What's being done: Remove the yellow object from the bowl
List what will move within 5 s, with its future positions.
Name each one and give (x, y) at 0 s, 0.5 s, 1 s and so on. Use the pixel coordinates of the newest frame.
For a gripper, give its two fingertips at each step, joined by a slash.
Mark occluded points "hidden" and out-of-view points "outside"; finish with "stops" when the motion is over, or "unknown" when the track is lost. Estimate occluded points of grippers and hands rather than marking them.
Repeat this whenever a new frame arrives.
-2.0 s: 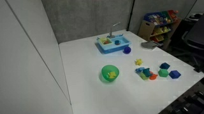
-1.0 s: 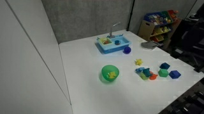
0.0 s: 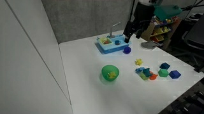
gripper: (138, 38)/(127, 42) (131, 47)/(122, 51) (130, 51)/(122, 55) (129, 54)/(122, 58) (123, 62)/(117, 67) (117, 64)/(111, 70) (115, 66)/(109, 72) (115, 66)/(109, 72) (116, 71)/(111, 77) (115, 72)/(111, 79) (113, 72)/(109, 79)

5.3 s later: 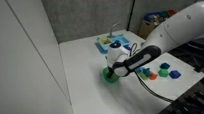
yellow toy duck: (113, 76) (114, 75) (113, 68) (118, 62) (135, 61) (152, 59) (166, 61) (173, 61) (175, 59) (170, 59) (156, 62)
gripper: (113, 73)/(110, 79) (112, 74)/(110, 77) (109, 68)/(107, 70) (114, 59)/(112, 62) (131, 58)/(129, 60) (148, 59)/(146, 61) (163, 60)/(161, 61) (171, 63)/(168, 64) (171, 59)/(168, 60) (168, 58)/(165, 60) (166, 56)/(159, 59)

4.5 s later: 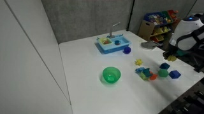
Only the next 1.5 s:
yellow toy duck: (171, 58) (157, 62) (153, 62) (151, 62)
gripper: (169, 58)/(166, 59) (166, 57)/(160, 60) (160, 52)/(152, 55) (162, 47)/(153, 50)

